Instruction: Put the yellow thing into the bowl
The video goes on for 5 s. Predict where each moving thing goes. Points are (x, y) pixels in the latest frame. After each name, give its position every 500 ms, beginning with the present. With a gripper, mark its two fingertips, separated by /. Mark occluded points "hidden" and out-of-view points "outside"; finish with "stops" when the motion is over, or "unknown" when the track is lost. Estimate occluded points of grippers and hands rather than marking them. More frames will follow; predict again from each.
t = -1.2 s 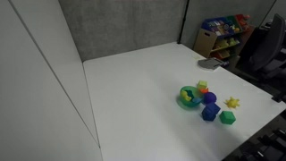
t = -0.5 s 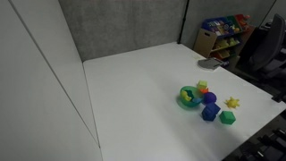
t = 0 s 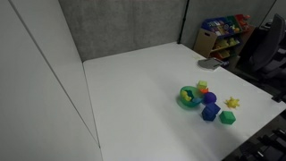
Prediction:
yellow spiky toy: (232, 103) (232, 103) (232, 103) (232, 103) (232, 103) (232, 103) (232, 103) (232, 103) (232, 102) (232, 100) (225, 90)
gripper: outside/(277, 61) (269, 52)/(254, 56) (248, 57)/(232, 59) (251, 69)/(235, 70) (255, 78)/(238, 78) (255, 81)/(239, 80) (252, 90)/(236, 90) (246, 99)/(231, 99) (240, 103)/(226, 102) (235, 100)/(227, 99) (227, 89)/(220, 89)

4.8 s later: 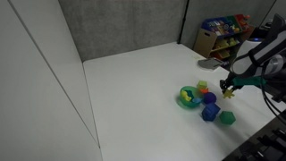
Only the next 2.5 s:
yellow spiky toy: (228, 93) (219, 86) (207, 88) (201, 90) (198, 92) (198, 93)
gripper: (230, 93)/(223, 93) (221, 86)/(214, 86) (209, 87)/(203, 87) (213, 86)/(199, 87) (227, 82)/(212, 84) (251, 66)/(235, 69)

